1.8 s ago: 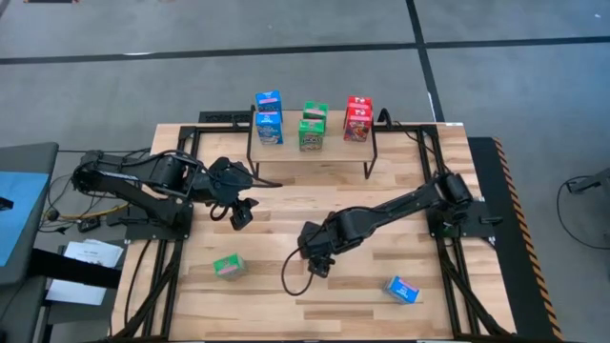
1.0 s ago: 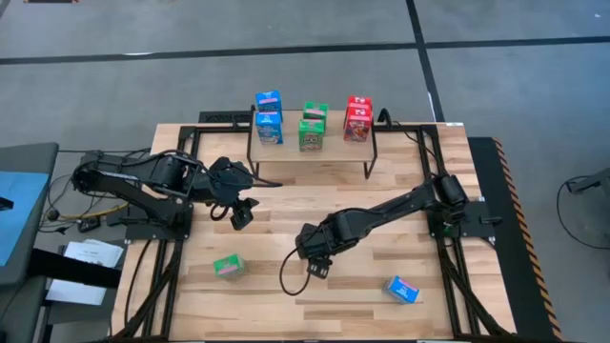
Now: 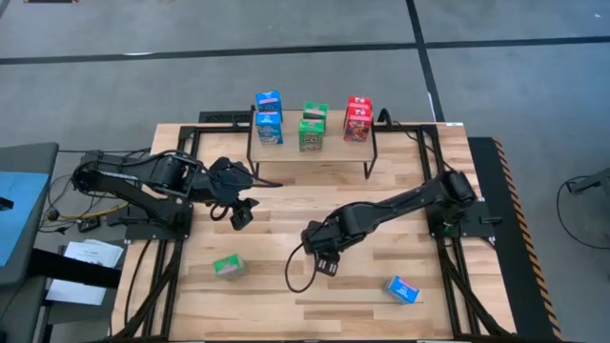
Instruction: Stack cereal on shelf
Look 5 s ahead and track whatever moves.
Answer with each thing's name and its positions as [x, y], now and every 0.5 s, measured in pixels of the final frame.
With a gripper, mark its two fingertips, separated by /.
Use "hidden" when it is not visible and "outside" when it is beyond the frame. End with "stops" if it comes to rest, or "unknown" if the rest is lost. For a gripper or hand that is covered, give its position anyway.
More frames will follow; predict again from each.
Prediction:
red cereal box: hidden hidden hidden [350, 150] [356, 140] stops
robot's right gripper: [325, 255]/[330, 242] [343, 232]/[345, 218] [354, 187]/[355, 173] [362, 159]/[363, 145] [370, 149]/[371, 135] [367, 151]/[368, 138] [366, 149]/[367, 135] [367, 150]/[368, 128] [371, 149]/[374, 125] [380, 158]/[385, 135] [364, 172]/[366, 149]

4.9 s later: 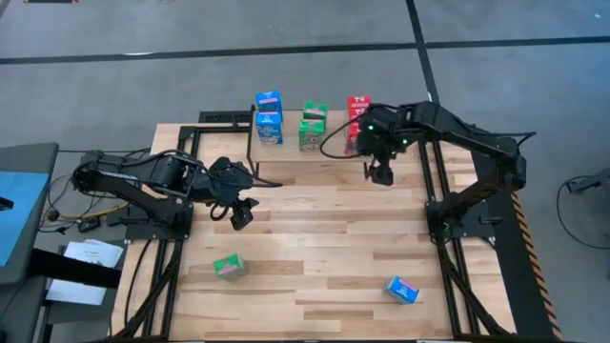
robot's right gripper: [367, 174]/[368, 151] [366, 165]/[369, 142] [365, 158]/[369, 136] [366, 168]/[370, 145] [376, 196]/[383, 174] [384, 234]/[391, 208] [394, 256]/[404, 231] [400, 268]/[414, 245] [400, 293]/[413, 268] [398, 304]/[412, 280] [397, 306]/[412, 283]

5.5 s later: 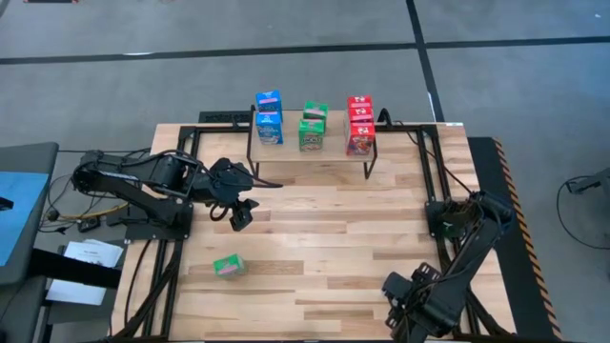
robot's left gripper: [252, 189]/[258, 203] [252, 189]/[258, 204] [252, 188]/[258, 204] [252, 188]/[258, 203] [252, 188]/[258, 203] [252, 187]/[258, 202] [252, 187]/[259, 202] [253, 186]/[258, 202] [256, 180]/[263, 196] [256, 176]/[265, 195] [265, 187]/[269, 209]
robot's right gripper: [399, 304]/[414, 282] [397, 301]/[412, 279] [397, 301]/[413, 280] [400, 299]/[416, 277] [402, 298]/[418, 277] [398, 307]/[412, 286] [399, 305]/[411, 288] [400, 304]/[410, 289] [400, 303]/[409, 290] [397, 306]/[404, 291] [374, 292]/[378, 276]

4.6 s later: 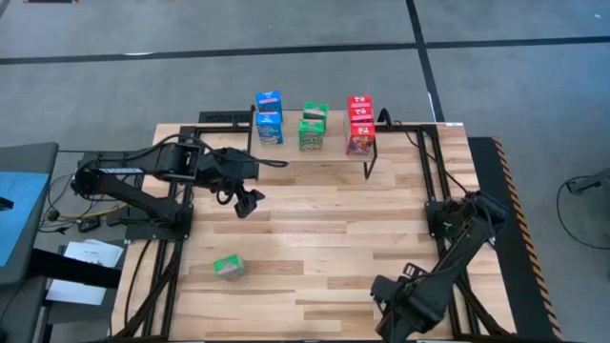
blue cereal box: hidden hidden hidden [330, 252] [315, 248] [301, 241] [291, 236] [287, 235] [289, 235] stops
robot's left gripper: [256, 177]/[264, 196] [268, 190]/[270, 213] [274, 205]/[276, 229] [286, 219]/[287, 241] [286, 222]/[287, 243] [287, 225]/[286, 248] [286, 225]/[286, 247] [286, 226]/[286, 246] stops
robot's right gripper: [394, 304]/[401, 290] [369, 288]/[373, 272] [353, 270]/[354, 254] [341, 260]/[341, 244] [329, 256]/[327, 241] [316, 248]/[314, 232] [306, 242]/[304, 227] [301, 242]/[299, 226] [304, 242]/[303, 226] stops

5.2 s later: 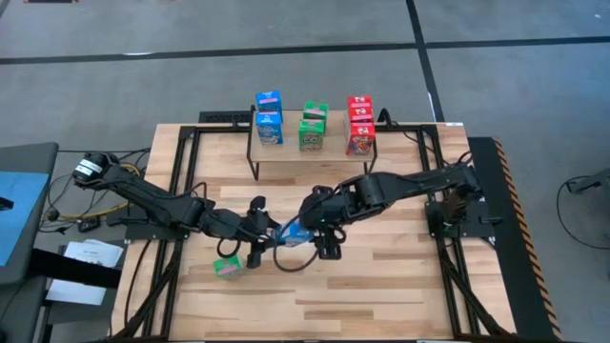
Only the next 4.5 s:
blue cereal box: [295, 233] [283, 214] [267, 188] [262, 166] [263, 149] [269, 147] [272, 145] [268, 137] [270, 142] [264, 146]
robot's left gripper: [286, 229]/[286, 242] [277, 211]/[278, 224] [262, 185]/[264, 199] [259, 165]/[263, 176] [259, 151]/[263, 161] [267, 150]/[271, 159] [267, 147]/[271, 156] [262, 142]/[268, 150] [264, 145]/[270, 153] [263, 144]/[271, 156]
robot's right gripper: [310, 242]/[309, 221] [326, 236]/[324, 214] [350, 258]/[344, 232] [359, 280]/[351, 254] stops

